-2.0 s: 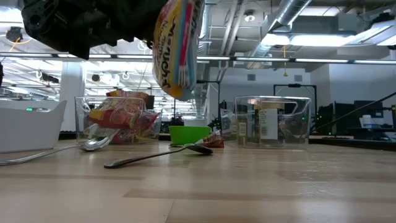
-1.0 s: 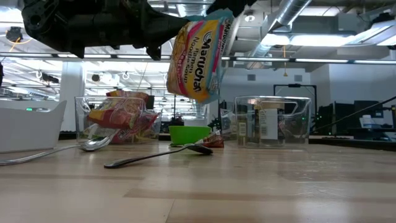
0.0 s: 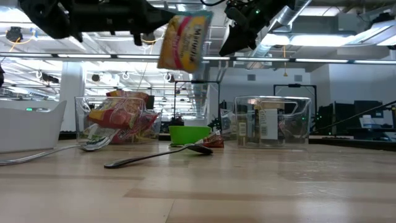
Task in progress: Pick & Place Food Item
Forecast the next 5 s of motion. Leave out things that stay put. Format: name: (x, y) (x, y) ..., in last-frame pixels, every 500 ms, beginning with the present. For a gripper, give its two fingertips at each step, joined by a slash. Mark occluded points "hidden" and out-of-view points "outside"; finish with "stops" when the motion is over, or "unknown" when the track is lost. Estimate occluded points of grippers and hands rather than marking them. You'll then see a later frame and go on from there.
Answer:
yellow Maruchan ramen packet: (184, 42) (166, 66) (148, 90) (148, 99) (150, 107) (147, 111) (144, 114) (142, 115) stops
robot's left gripper: (174, 17)/(174, 17) (146, 34)/(146, 34) (145, 66)/(145, 66) (146, 75)/(146, 75) (144, 83)/(144, 83) (134, 85)/(134, 85) (133, 91)/(133, 91) (128, 97)/(128, 97) (126, 88)/(126, 88) (123, 88)/(127, 83) (132, 72)/(136, 66)
robot's right gripper: (220, 55)/(220, 55) (220, 55)/(220, 55) (220, 55)/(220, 55) (220, 55)/(220, 55) (216, 51)/(216, 51) (215, 49)/(215, 49) (215, 49)/(215, 49) (215, 49)/(215, 49) (211, 60)/(211, 60) (209, 58)/(209, 58) (215, 63)/(215, 63)

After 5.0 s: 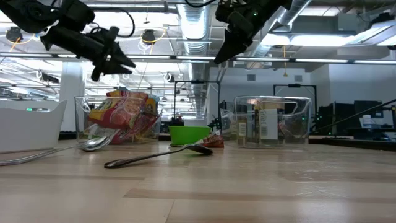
robot's left gripper: (132, 72)/(136, 66) (149, 35)/(148, 30) outside outside stops
robot's right gripper: (215, 63)/(215, 63) (217, 61)/(217, 61) (249, 62)/(249, 62) (306, 52)/(306, 52) (377, 24)/(377, 24) outside outside outside outside outside outside

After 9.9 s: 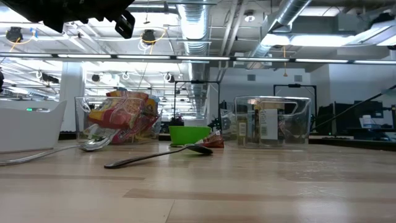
teal plastic spoon: hidden (348, 33) (300, 40) (253, 47) (240, 49) (234, 51) (230, 52) stops
robot's left gripper: outside outside outside (172, 20)/(172, 19) (179, 23)/(179, 23) (183, 26)/(183, 20) (198, 30)/(197, 17) (205, 29)/(204, 17) (204, 29)/(205, 22) (204, 28)/(204, 26) (204, 27)/(204, 26)
robot's right gripper: outside (336, 30)/(336, 30) (274, 35)/(276, 35) (245, 49)/(246, 49) (231, 53)/(232, 52) (230, 53)/(231, 53) (229, 53)/(230, 52) (228, 53)/(229, 53) (228, 53)/(228, 53) (226, 54)/(228, 52) (227, 54)/(233, 49)

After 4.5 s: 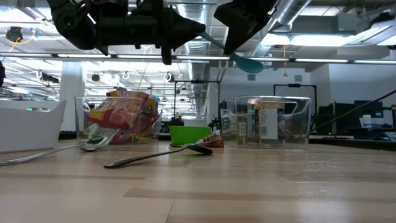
teal plastic spoon: (230, 53) (230, 54) (230, 55) (230, 56) (226, 59) (162, 38) (106, 37) (39, 49) (10, 66) (6, 79) (2, 84)
robot's left gripper: (204, 28)/(204, 26) (204, 27)/(204, 26) (204, 29)/(204, 28) (204, 31)/(204, 30) (202, 31)/(202, 30) (149, 11)/(149, 10) (110, 18)/(110, 17) (80, 19)/(80, 18) (42, 66)/(43, 66) (29, 79)/(29, 78) (21, 86)/(20, 85)
robot's right gripper: (226, 54)/(228, 52) (227, 54)/(233, 49) (242, 38)/(246, 34) (278, 15)/(281, 14) (281, 13)/(281, 13) (274, 21)/(274, 21) (259, 23)/(259, 23) (253, 20)/(253, 20) (249, 29)/(249, 29) (247, 43)/(247, 43) (242, 42)/(242, 42)

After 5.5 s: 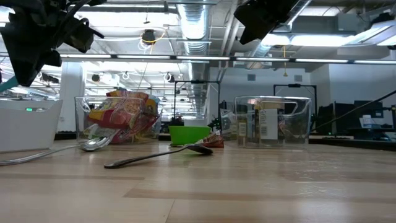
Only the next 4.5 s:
robot's left gripper: (24, 85)/(22, 83) (26, 87)/(22, 83) (26, 86)/(21, 81) (67, 73)/(66, 70) outside outside outside outside (147, 45)/(147, 45) (157, 50)/(157, 50)
robot's right gripper: (242, 42)/(242, 42) (242, 42)/(242, 42) (241, 42)/(241, 42) (240, 43)/(240, 43) (239, 44)/(239, 44) (240, 49)/(240, 49) (241, 52)/(241, 52) stops

